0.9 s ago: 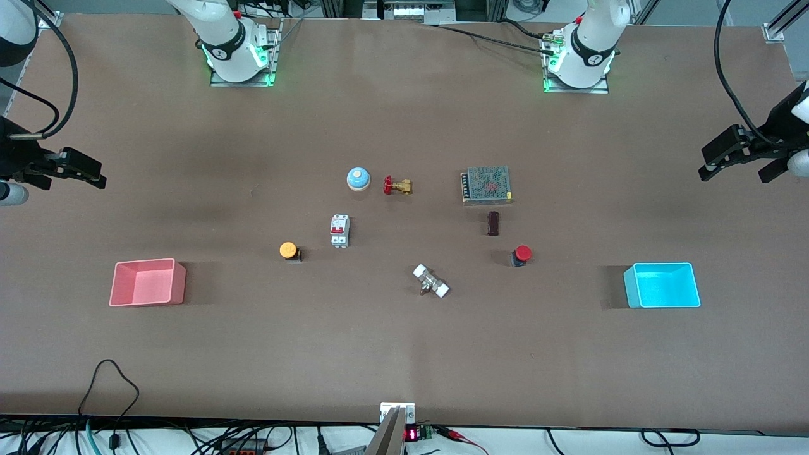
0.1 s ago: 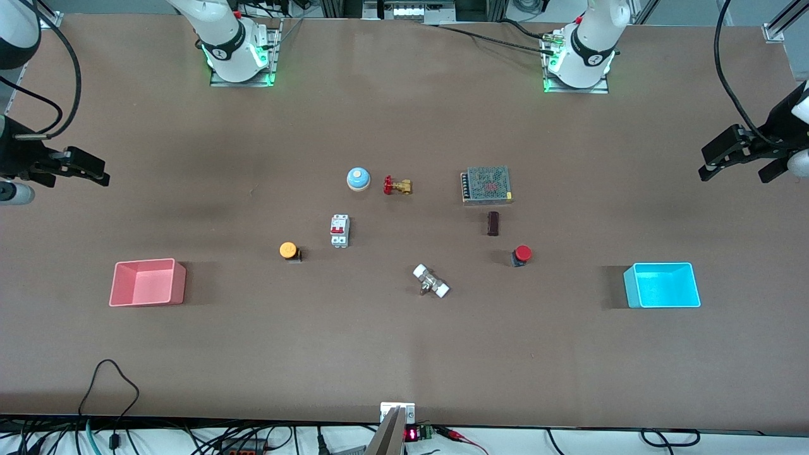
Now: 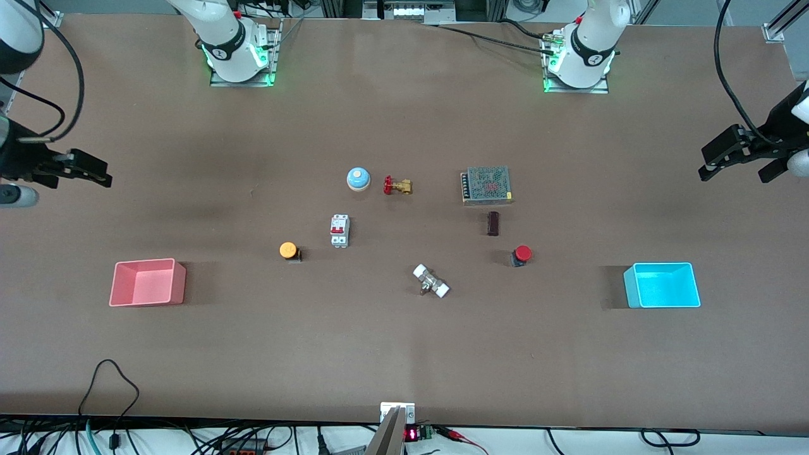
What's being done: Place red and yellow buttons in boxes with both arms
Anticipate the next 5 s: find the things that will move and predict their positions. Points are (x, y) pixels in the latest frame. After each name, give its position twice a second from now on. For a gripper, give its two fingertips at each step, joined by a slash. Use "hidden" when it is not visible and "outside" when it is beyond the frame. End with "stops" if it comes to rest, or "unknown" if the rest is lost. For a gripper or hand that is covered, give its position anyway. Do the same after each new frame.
yellow button: (289, 252) (289, 252) (289, 252) (289, 252) (289, 252) (289, 252) (289, 252) (289, 252) (289, 252) (261, 265) (192, 275)
red button: (521, 255) (521, 255) (521, 255) (521, 255) (521, 255) (521, 255) (521, 255) (521, 255) (521, 255) (541, 259) (587, 272)
robot's left gripper: (703, 176)/(758, 178) (701, 171)/(755, 172) (690, 166)/(742, 167) (679, 173)/(729, 174) (614, 214)/(655, 209) (569, 231)/(607, 225) (528, 257)/(562, 249) (506, 257)/(538, 250) (512, 254)/(529, 250) (525, 256)/(539, 253) (578, 270)/(593, 266)
robot's right gripper: (59, 185)/(108, 184) (99, 214)/(144, 211) (165, 245)/(207, 237) (217, 251)/(256, 244) (248, 256)/(284, 249) (260, 254)/(295, 248) (271, 255)/(304, 248) (273, 255)/(301, 250) (280, 254)/(294, 252) (262, 266)/(277, 264) (178, 274)/(194, 275)

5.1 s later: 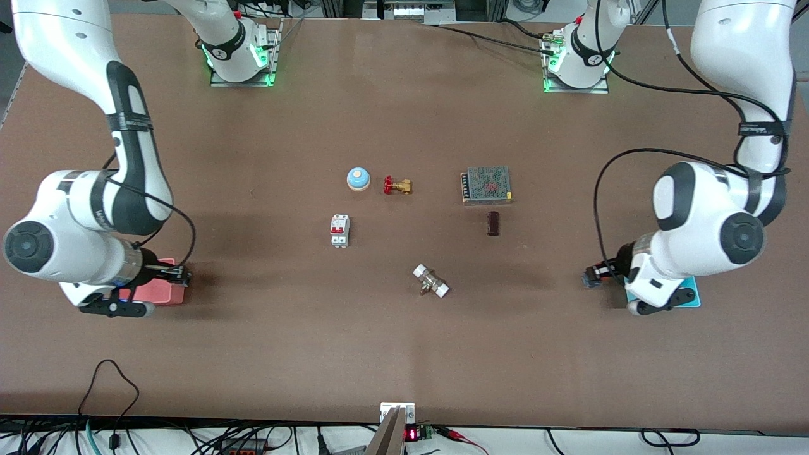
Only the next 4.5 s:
yellow button: (176, 277) (156, 277) (150, 279) stops
red button: (598, 276) (641, 276) (665, 273) stops
robot's left gripper: (590, 273)/(605, 269) (637, 275)/(652, 272) (662, 270)/(677, 269) (657, 272)/(672, 271) (654, 279)/(680, 278) (652, 282)/(685, 279) (674, 247)/(715, 244) (682, 210)/(729, 207) (705, 183)/(753, 181) (710, 168)/(761, 168)
robot's right gripper: (166, 274)/(182, 275) (140, 272)/(155, 274) (142, 276)/(157, 277) (143, 278)/(158, 279) (143, 278)/(158, 279) (127, 282)/(161, 283) (89, 278)/(129, 279) (67, 222)/(112, 222) (33, 170)/(84, 172) (41, 153)/(91, 153)

